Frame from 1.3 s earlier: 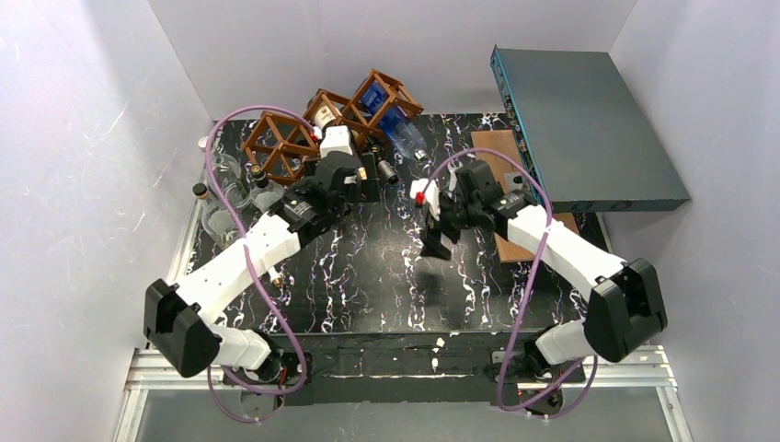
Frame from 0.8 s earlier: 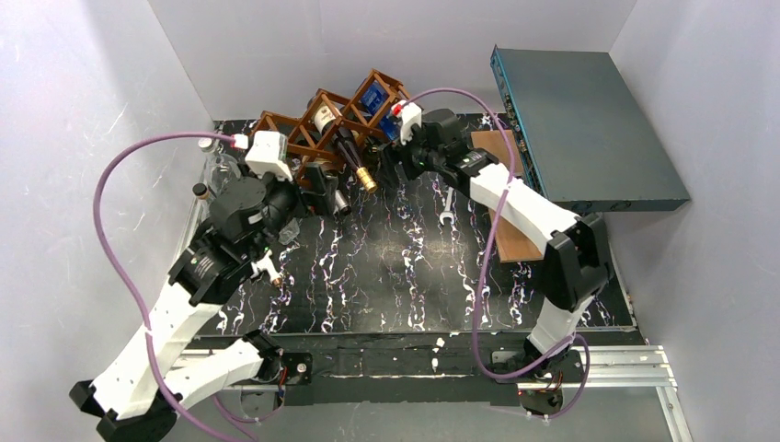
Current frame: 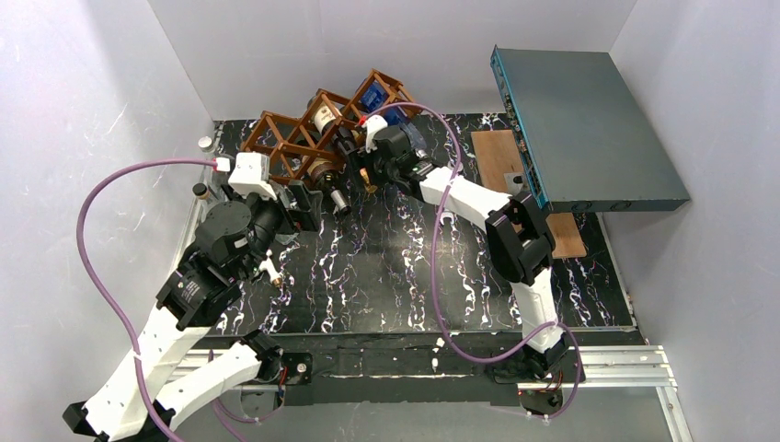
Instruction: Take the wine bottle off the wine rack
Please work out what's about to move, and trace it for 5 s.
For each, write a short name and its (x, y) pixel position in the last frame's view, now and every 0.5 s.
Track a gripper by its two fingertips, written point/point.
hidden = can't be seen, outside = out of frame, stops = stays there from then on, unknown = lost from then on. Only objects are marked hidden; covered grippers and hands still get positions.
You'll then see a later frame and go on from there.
robot's right gripper: (352, 177)/(378, 164) (349, 160)/(375, 144) (396, 121)/(423, 102) (391, 141)/(416, 124) (389, 146)/(413, 125) (391, 147)/(412, 123) (393, 144)/(412, 121) (394, 140)/(410, 120) (398, 144)/(414, 124) (399, 142)/(415, 123) (402, 148)/(418, 128)

